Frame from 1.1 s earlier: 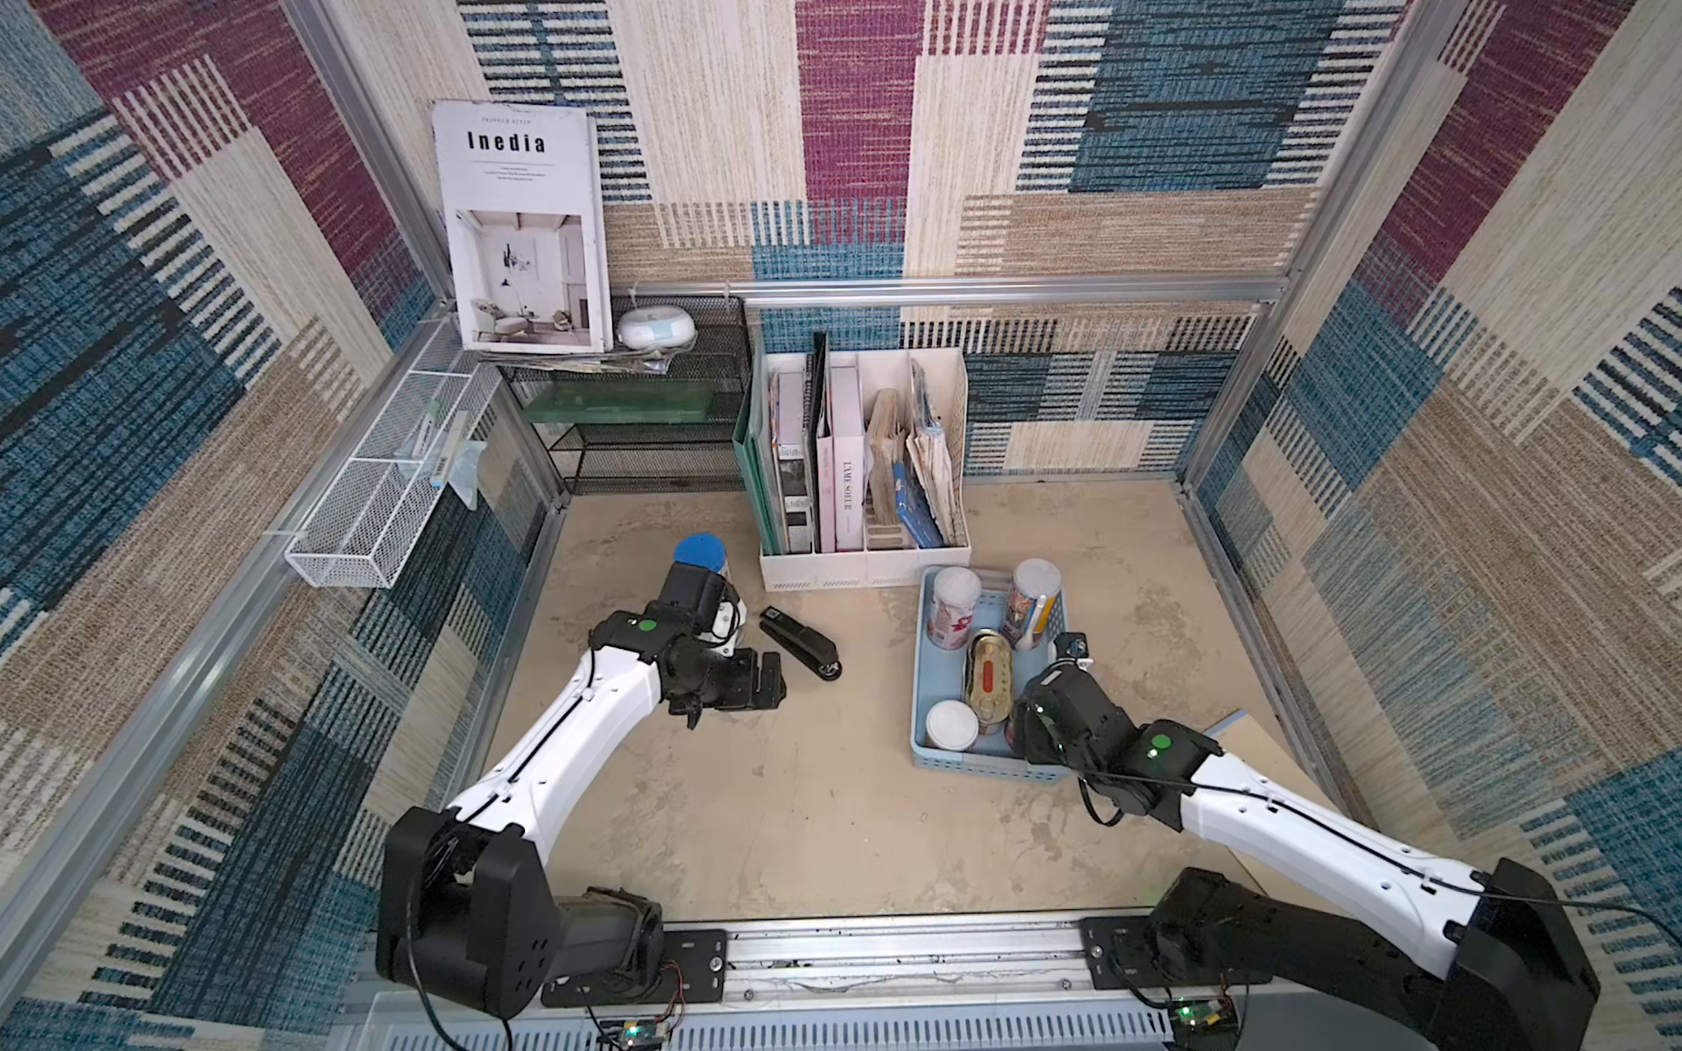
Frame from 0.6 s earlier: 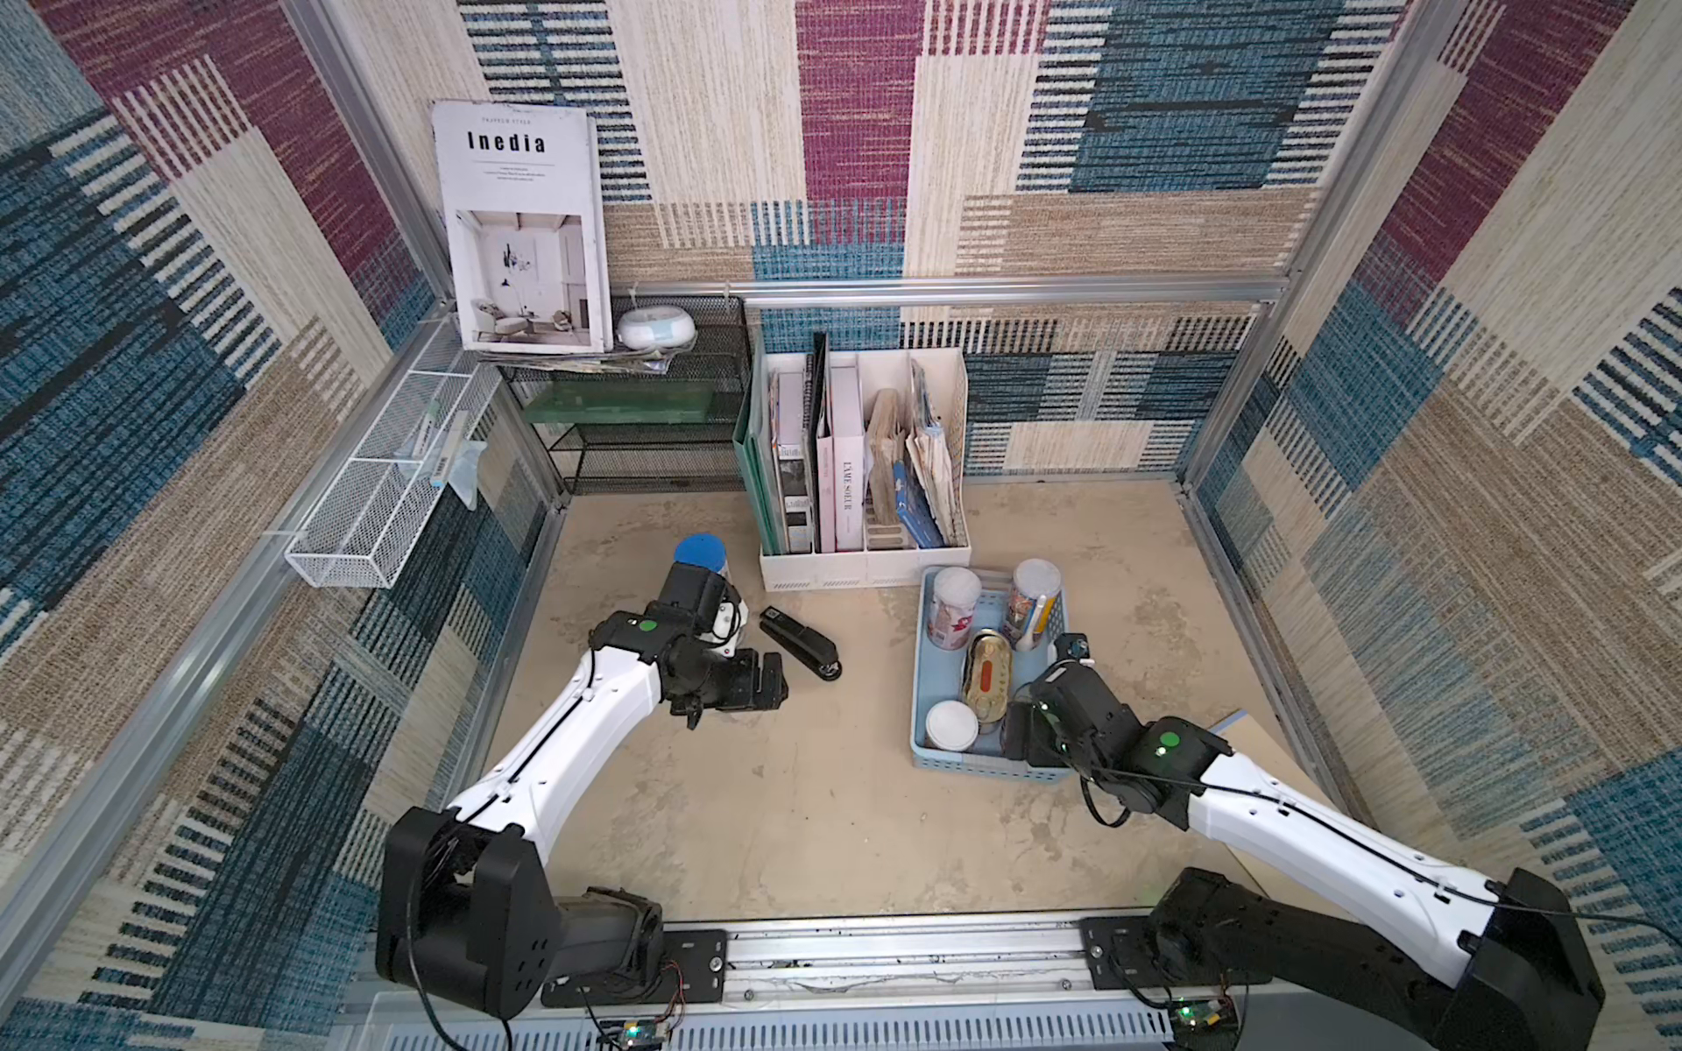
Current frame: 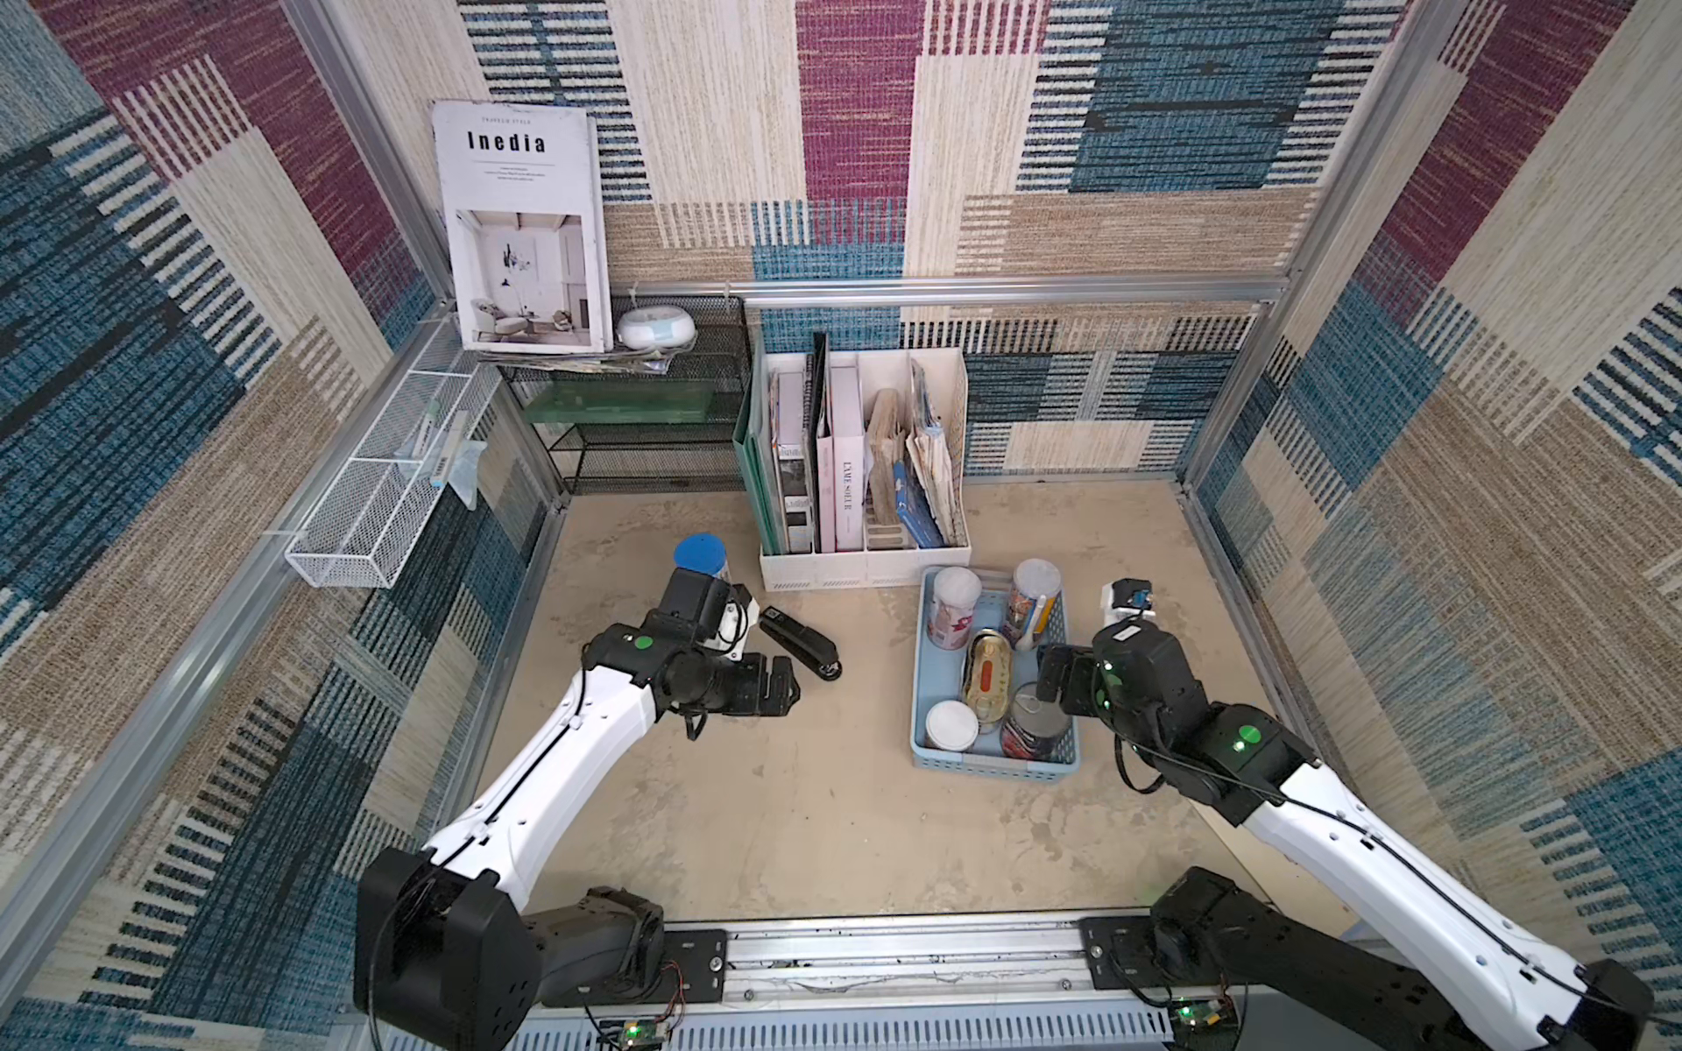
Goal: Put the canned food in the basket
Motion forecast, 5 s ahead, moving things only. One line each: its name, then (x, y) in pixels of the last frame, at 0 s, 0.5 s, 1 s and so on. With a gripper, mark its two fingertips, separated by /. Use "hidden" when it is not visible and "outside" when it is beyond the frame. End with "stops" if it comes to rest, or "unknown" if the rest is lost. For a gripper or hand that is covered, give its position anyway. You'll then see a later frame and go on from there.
light blue basket: (993, 675) (993, 675) (991, 675) (974, 673) (959, 673) (938, 675) stops
red can with metal lid: (1035, 723) (1035, 723) (1033, 722) (1016, 717) (1003, 716) (978, 723) stops
oblong gold tin: (988, 675) (988, 675) (986, 675) (967, 675) (953, 676) (933, 678) stops
pink and white can: (954, 607) (954, 607) (951, 607) (927, 607) (912, 607) (896, 610) stops
tall yellow and white can: (1033, 602) (1033, 602) (1030, 601) (1004, 598) (991, 597) (975, 602) stops
small white-lidded can: (951, 725) (951, 725) (949, 726) (934, 729) (922, 730) (899, 730) stops
robot's left gripper: (733, 697)/(798, 695) (746, 699)/(809, 702) (743, 699)/(806, 703) (741, 700)/(804, 704) (740, 700)/(804, 703) (739, 700)/(804, 703) (709, 635)/(781, 633) (611, 640)/(686, 626) (631, 658)/(699, 653) (637, 636)/(703, 632) (640, 636)/(705, 633)
robot's right gripper: (1041, 651)/(1115, 659) (1134, 638)/(1138, 639) (1086, 636)/(1089, 637) (1047, 629)/(1049, 630) (1022, 644)/(1025, 645) (1021, 640)/(1024, 641) (1063, 595)/(1131, 604) (1095, 628)/(1166, 640) (1079, 632)/(1150, 629) (1093, 612)/(1162, 614) (1090, 616)/(1158, 616)

